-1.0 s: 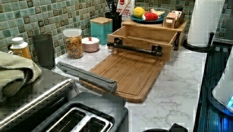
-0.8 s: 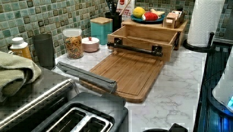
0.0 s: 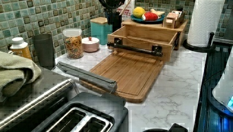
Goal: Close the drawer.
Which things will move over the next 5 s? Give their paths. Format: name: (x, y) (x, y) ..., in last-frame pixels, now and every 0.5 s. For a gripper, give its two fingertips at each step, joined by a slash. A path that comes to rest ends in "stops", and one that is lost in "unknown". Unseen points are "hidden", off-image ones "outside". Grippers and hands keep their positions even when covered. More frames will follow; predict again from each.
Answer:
wooden drawer with black handle: (143, 42) (143, 42) (143, 42) (143, 42) (143, 42) (143, 42) (144, 41) (147, 38) (151, 34) stops
black robot gripper: (110, 24)/(111, 23) (111, 37)/(113, 36) (110, 49)/(111, 48) (121, 59)/(123, 58) (125, 60)/(127, 60) (130, 59)/(132, 58) (134, 57)/(136, 56) (138, 51)/(140, 51) (144, 44)/(145, 43) (145, 42)/(146, 41) (146, 41)/(147, 41)

